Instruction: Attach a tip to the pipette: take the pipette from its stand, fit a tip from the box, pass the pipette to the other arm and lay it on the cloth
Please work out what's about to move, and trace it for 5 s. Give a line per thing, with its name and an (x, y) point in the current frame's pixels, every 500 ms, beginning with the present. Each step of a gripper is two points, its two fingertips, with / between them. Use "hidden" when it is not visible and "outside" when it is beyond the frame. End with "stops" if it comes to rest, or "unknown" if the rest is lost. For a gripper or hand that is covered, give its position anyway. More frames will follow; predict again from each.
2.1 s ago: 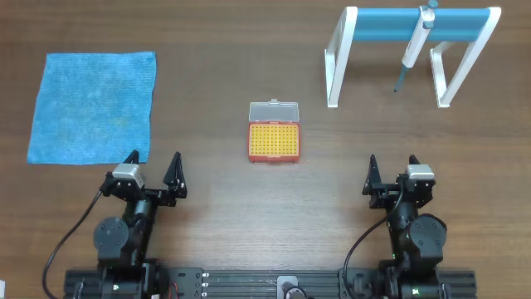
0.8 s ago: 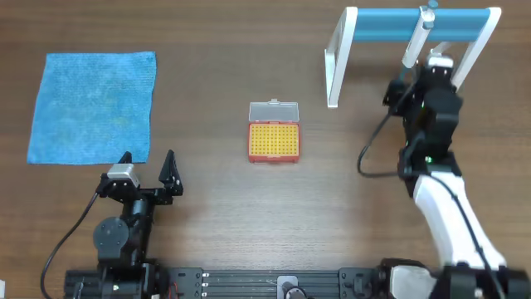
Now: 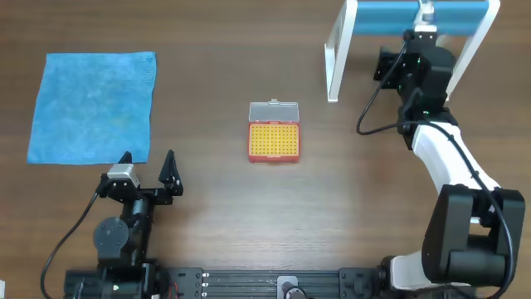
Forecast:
white and blue pipette: (417, 33) (409, 32) (381, 33) (297, 38) (269, 54) (272, 92) (275, 115) (276, 123) stops
right gripper: (387, 46)/(428, 47) (401, 45)/(412, 47) (369, 39)/(382, 42) (283, 34)/(299, 40) (256, 51)/(275, 55) (260, 92)/(278, 94) (264, 118)/(280, 117) (265, 126)/(281, 124) stops

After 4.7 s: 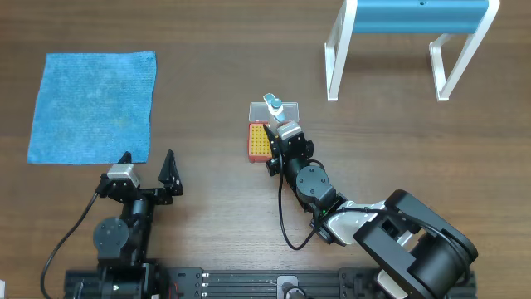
white and blue pipette: (275, 124) (274, 124) (270, 120) (269, 114) (271, 117) (279, 121) (287, 124) (290, 127) (288, 127) (288, 128) (262, 155)
yellow pipette tip: hidden hidden hidden hidden hidden hidden hidden (278, 163) (272, 165) (265, 174) (248, 230)
left gripper: (129, 151)/(171, 149) (129, 151)/(171, 149) (129, 151)/(171, 149) (129, 151)/(171, 149) (129, 151)/(171, 149) (129, 151)/(171, 149) (129, 151)/(171, 149) (129, 151)/(171, 149) (129, 151)/(171, 149) (148, 154)/(176, 151) (207, 173)/(204, 167)
right gripper: (264, 125)/(280, 124) (262, 125)/(279, 124) (261, 123)/(278, 122) (260, 118)/(277, 119) (261, 122)/(279, 121) (267, 126)/(285, 127) (273, 130)/(291, 132) (273, 134)/(292, 136) (269, 136)/(288, 139) (266, 140)/(283, 145) (245, 181)/(255, 182)

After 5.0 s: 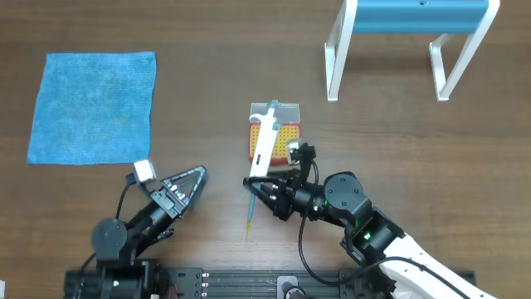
white and blue pipette: (262, 155) (243, 182) (241, 180) (234, 177) (182, 160) (116, 117) (82, 97) (97, 99) (89, 103) (100, 106) (102, 107)
yellow pipette tip: (248, 230) (249, 265) (249, 263) (247, 257) (205, 235) hidden hidden hidden hidden hidden hidden
left gripper: (207, 173)/(204, 167) (241, 160)/(241, 157) (245, 153)/(247, 150) (242, 145)/(243, 142) (186, 130)/(185, 127) (120, 93)/(122, 92) (85, 78)/(90, 79) (98, 81)/(105, 82) (87, 86)/(95, 86) (85, 86)/(110, 87) (105, 57)/(130, 58)
right gripper: (245, 181)/(255, 182) (233, 212)/(243, 208) (237, 207)/(245, 204) (259, 190)/(264, 184) (308, 162)/(308, 150) (304, 154)/(305, 149) (287, 148)/(292, 147) (281, 146)/(286, 147) (281, 146)/(286, 147) (281, 146)/(286, 147) (324, 145)/(333, 132)

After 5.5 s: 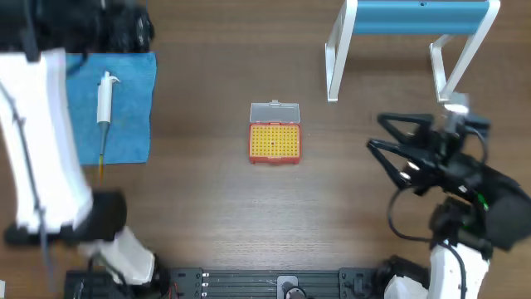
left gripper: (124, 29)/(149, 29) (166, 193)/(181, 191) (156, 191)/(178, 199) (152, 204)/(178, 209) (153, 200)/(178, 195) (142, 173)/(170, 161) (144, 163)/(171, 150) (139, 159)/(165, 147) (134, 156)/(160, 145) stops
right gripper: (368, 143)/(379, 117) (377, 170)/(405, 138) (379, 166)/(402, 140) (379, 166)/(402, 140) (380, 165)/(402, 140) (382, 163)/(400, 140) (382, 161)/(399, 141) (382, 161)/(399, 141) (381, 162)/(398, 142) (369, 150)/(393, 136) (355, 133)/(392, 130)

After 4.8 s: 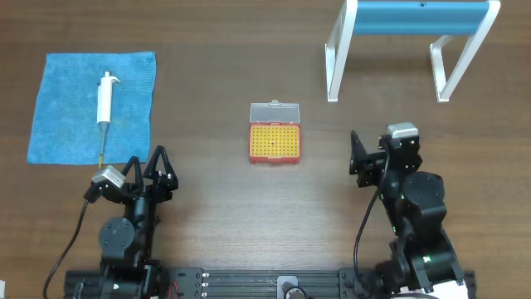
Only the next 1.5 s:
right gripper: (353, 130)/(390, 127) (358, 138)/(396, 135) (364, 146)/(402, 142) (370, 154)/(407, 149)

